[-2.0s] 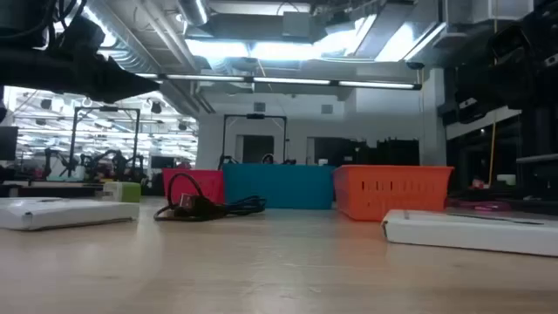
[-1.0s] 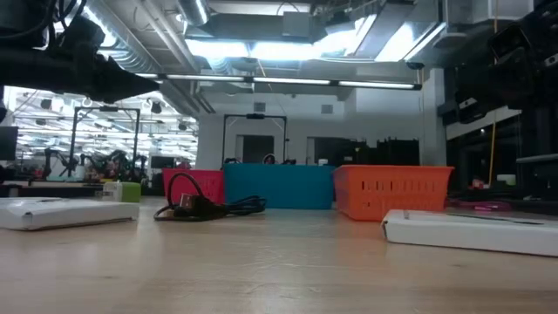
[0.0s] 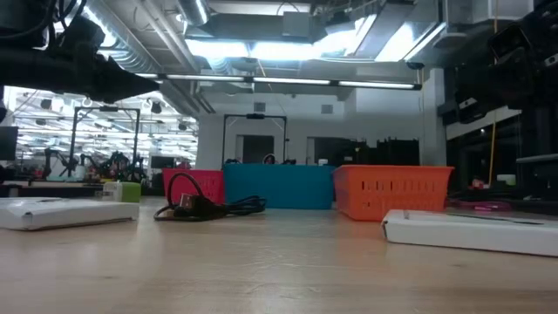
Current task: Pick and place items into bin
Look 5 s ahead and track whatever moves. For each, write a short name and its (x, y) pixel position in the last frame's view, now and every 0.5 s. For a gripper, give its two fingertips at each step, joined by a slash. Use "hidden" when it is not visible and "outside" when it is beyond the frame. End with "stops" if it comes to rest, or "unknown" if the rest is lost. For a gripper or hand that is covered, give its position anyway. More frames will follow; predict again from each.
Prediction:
robot's left gripper: (158, 88)/(158, 88) (158, 88)/(158, 88) (158, 88)/(158, 88) (158, 88)/(158, 88) (158, 88)/(158, 88) (158, 88)/(158, 87) (156, 90)/(156, 90) (154, 78)/(154, 77) (172, 88)/(172, 88) (181, 85)/(181, 85) (181, 86)/(181, 86)
robot's right gripper: (456, 83)/(456, 83) (456, 82)/(456, 82) (456, 83)/(456, 83) (456, 83)/(456, 83) (456, 82)/(456, 82) (456, 82)/(456, 82) (450, 84)/(450, 84) (434, 66)/(434, 66) (412, 69)/(412, 69) (407, 73)/(405, 77) (404, 75)/(404, 81)

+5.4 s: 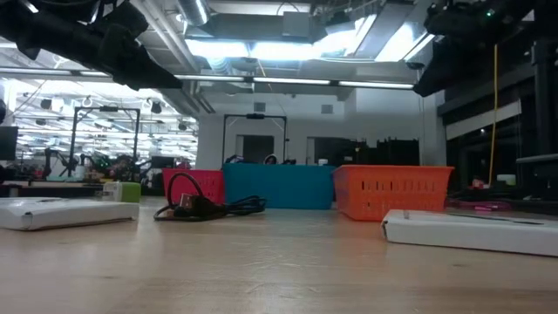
pink coiled cable: (470, 205) (470, 205) (470, 205) (470, 205) (470, 205) (470, 205) (470, 205) (470, 205) (467, 204) (463, 196) (443, 152)
robot's right gripper: (417, 93)/(422, 97) (430, 119)/(440, 121) (445, 141)/(458, 139) (447, 163)/(457, 161) (442, 182)/(450, 180) (454, 198)/(461, 195) (453, 199)/(461, 196) (456, 211)/(462, 207) (459, 210)/(460, 209) (466, 200)/(466, 200) (439, 156)/(439, 156)

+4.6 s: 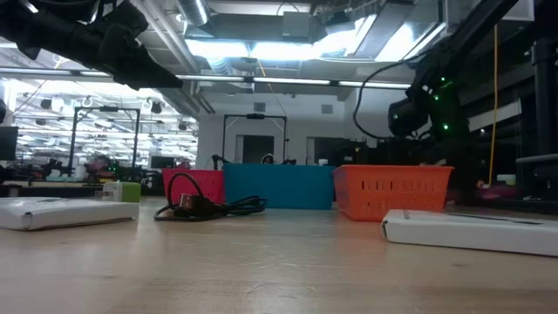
pink coiled cable: (462, 194) (438, 142) (393, 110) (356, 84) (352, 79) (352, 77) (350, 75) (329, 70) (304, 71) (289, 74) (286, 75)
robot's left gripper: (181, 85)/(181, 85) (181, 85)/(181, 85) (181, 85)/(181, 85) (183, 76)/(183, 76) (184, 73)/(184, 73) (187, 65)/(186, 62) (187, 60)/(181, 51) (213, 63)/(210, 52) (261, 64)/(260, 53) (291, 64)/(291, 54) (294, 61)/(294, 59)
robot's right gripper: (467, 196)/(467, 196) (431, 143)/(431, 143) (387, 95)/(387, 95) (347, 82)/(347, 82) (347, 79)/(347, 79) (346, 79)/(346, 79) (346, 76)/(346, 76) (322, 74)/(322, 74) (290, 73)/(290, 73) (283, 74)/(283, 74) (284, 77)/(284, 77)

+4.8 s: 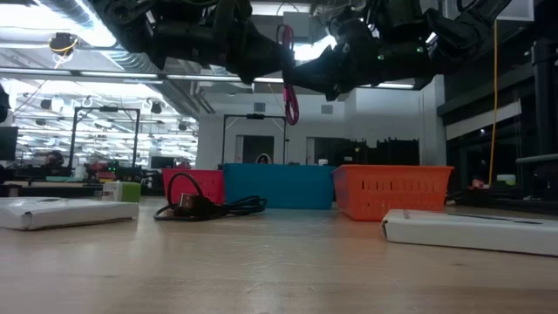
pink coiled cable: (289, 74) (282, 77) (252, 84) (218, 103) (207, 124) (207, 143) (207, 154) hidden hidden hidden hidden
robot's left gripper: (295, 62)/(294, 55) (292, 63)/(292, 63) (258, 63)/(258, 63) (221, 97)/(221, 96) (209, 120)/(209, 120) (210, 137)/(210, 137) (210, 156)/(210, 156) (208, 157)/(210, 156) (207, 158)/(211, 155) (209, 119)/(211, 116) (197, 52)/(196, 50)
robot's right gripper: (284, 76)/(284, 76) (284, 79)/(284, 79) (292, 70)/(291, 75) (316, 68)/(316, 68) stops

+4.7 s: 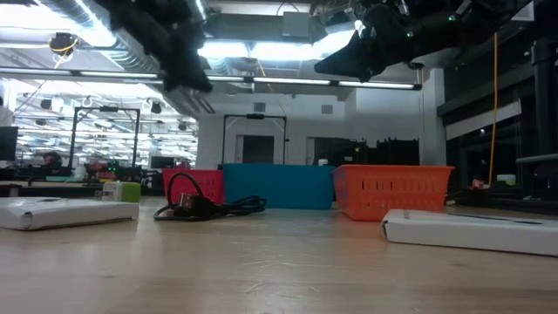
green and white charger plug: (122, 193) (122, 193) (122, 193) (122, 193) (122, 193) (122, 193) (122, 193) (129, 193) (132, 194) stops
robot's left gripper: (208, 90)/(209, 87) (186, 34)/(186, 33) (159, 65)/(159, 65) (129, 91)/(131, 88) (129, 122)/(139, 122) (112, 161)/(124, 166) (115, 186)/(128, 190) (107, 203)/(120, 206) (117, 202)/(127, 205) (120, 187)/(125, 192) (129, 186)/(128, 192)
robot's right gripper: (315, 68)/(315, 68) (315, 68)/(315, 68) (315, 67)/(315, 67) (314, 71)/(314, 71) (309, 83)/(309, 83) (307, 75)/(307, 75) stops

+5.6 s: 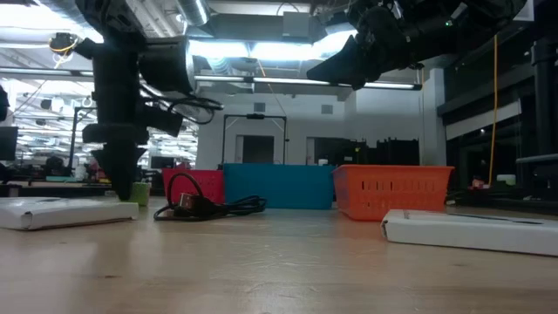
green and white charger plug: (133, 194) (133, 194) (129, 192) (165, 134) (211, 76) (238, 57) (257, 51) (271, 51) (277, 50) (278, 45) (278, 45)
robot's left gripper: (129, 195)/(125, 199) (135, 195)/(131, 200) (133, 196)/(130, 199) (168, 142)/(166, 140) (223, 86)/(220, 81) (239, 60)/(237, 54) (266, 56)/(265, 49) (283, 54)/(282, 47) stops
robot's right gripper: (308, 75)/(308, 75) (308, 75)/(308, 75) (308, 75)/(308, 75) (309, 79)/(309, 79) (312, 59)/(312, 59) (312, 37)/(312, 37) (294, 21)/(290, 33) (292, 24)/(289, 38) (293, 18)/(292, 31) (293, 29)/(293, 42) (273, 28)/(274, 40)

